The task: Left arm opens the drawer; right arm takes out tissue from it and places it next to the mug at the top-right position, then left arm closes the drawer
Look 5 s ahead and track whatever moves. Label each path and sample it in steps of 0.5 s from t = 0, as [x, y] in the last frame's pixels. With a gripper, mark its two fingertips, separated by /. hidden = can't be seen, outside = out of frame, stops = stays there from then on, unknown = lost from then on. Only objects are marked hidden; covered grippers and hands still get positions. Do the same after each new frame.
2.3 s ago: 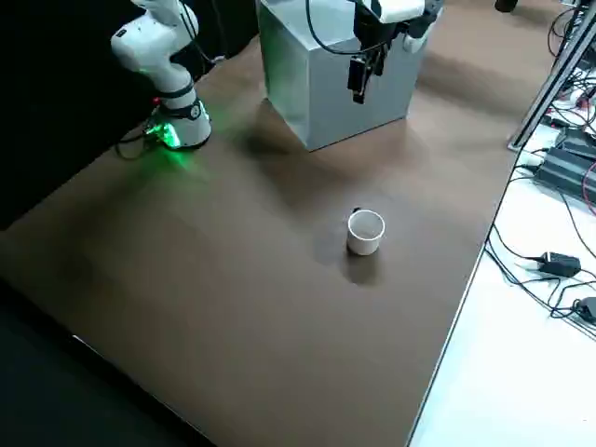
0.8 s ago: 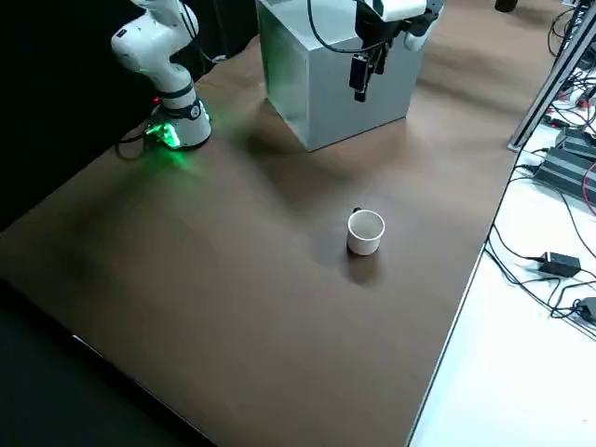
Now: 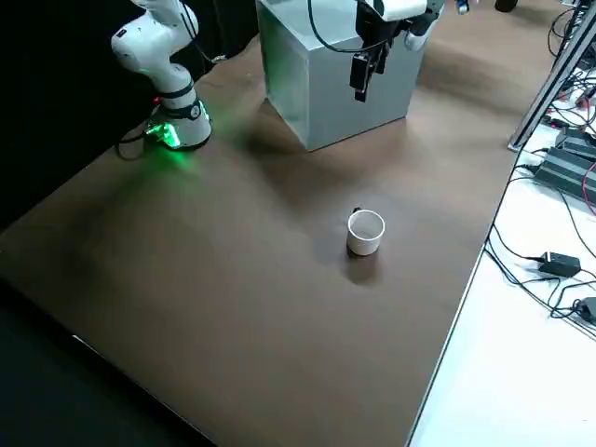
left gripper: [360, 100]/[379, 73] [360, 99]/[378, 72] [359, 98]/[377, 71] [359, 98]/[377, 71] [359, 98]/[377, 71] [359, 98]/[378, 71] [359, 98]/[378, 71] [359, 98]/[378, 71] [359, 99]/[378, 72] [363, 96]/[381, 69] [370, 90]/[386, 64]
right gripper: outside outside [413, 20]/[398, 7] [410, 26]/[396, 12] [408, 33]/[393, 19] [406, 39]/[391, 25] [406, 41]/[391, 27] [404, 41]/[392, 30] [401, 41]/[393, 33] [398, 41]/[393, 36] [396, 40]/[393, 37]

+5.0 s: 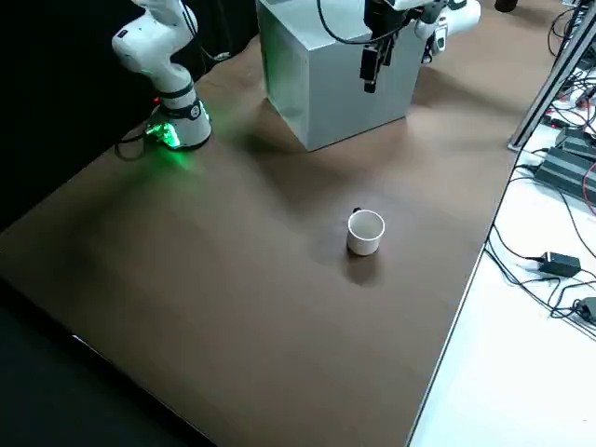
wooden drawer with grey front: hidden hidden hidden hidden hidden [414, 33] [422, 31] [429, 28] [434, 27] stops
left gripper: [370, 90]/[386, 64] [374, 81]/[389, 54] [373, 70]/[389, 44] [372, 61]/[387, 36] [371, 58]/[386, 35] [371, 56]/[385, 33] [372, 54]/[386, 32] [374, 52]/[388, 30] [374, 51]/[388, 29] outside outside
right gripper: [396, 40]/[393, 37] [396, 40]/[393, 37] [396, 41]/[393, 38] [399, 40]/[396, 37] [413, 34]/[410, 31] [427, 28]/[424, 25] [439, 24]/[434, 20] [450, 21]/[443, 14] [457, 19]/[449, 11] outside outside

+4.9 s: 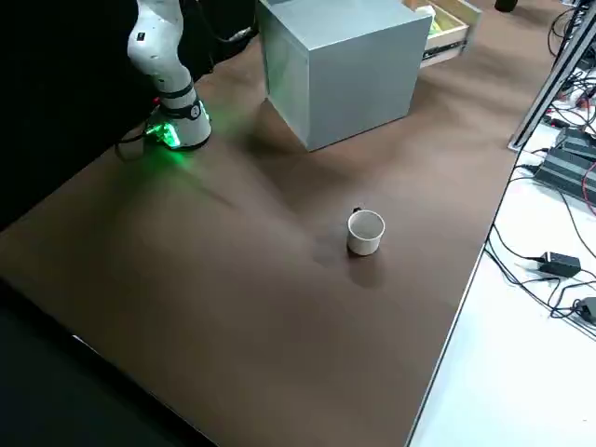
green tissue pack: [425, 25] [425, 25] [425, 25] [425, 25] [425, 25] [425, 25] [425, 26] [426, 25] [432, 16] [437, 7] hidden
left gripper: outside outside outside outside [419, 17]/[441, 4] [418, 23]/[441, 15] [420, 24]/[436, 18] [423, 22]/[433, 18] [428, 13]/[438, 10] [433, 3]/[443, 2] outside

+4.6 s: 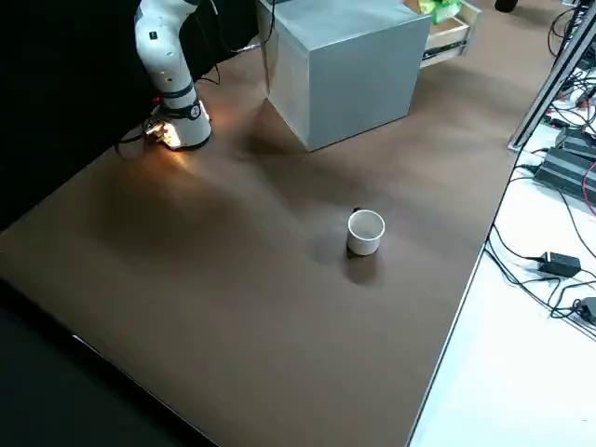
green tissue pack: [439, 6] hidden hidden [441, 39] [423, 100] [405, 161] [396, 187] [391, 196] stops
left gripper: [434, 1]/[444, 0] outside outside [439, 33]/[447, 28] [423, 96]/[431, 89] [408, 159]/[414, 150] [399, 186]/[405, 176] [393, 195]/[400, 185] [392, 198]/[404, 182] [386, 172]/[404, 148] [373, 117]/[393, 92]
right gripper: outside outside outside outside outside [450, 8]/[446, 6] [438, 14]/[434, 11] [421, 23]/[417, 20] [410, 28]/[406, 25] stops

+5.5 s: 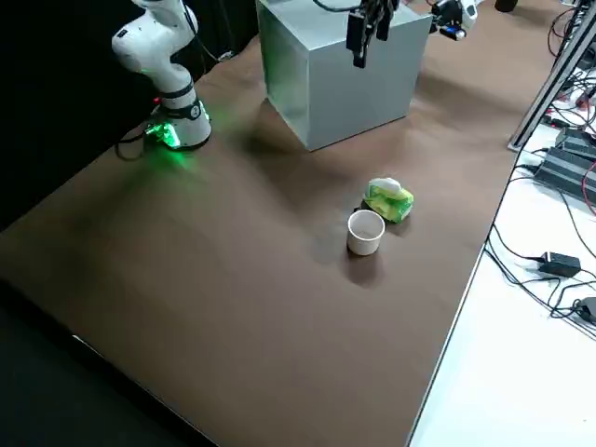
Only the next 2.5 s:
left gripper: [359, 66]/[382, 39] [352, 64]/[375, 38] [345, 62]/[368, 37] [339, 61]/[361, 35] [341, 61]/[364, 35] [344, 59]/[366, 34]

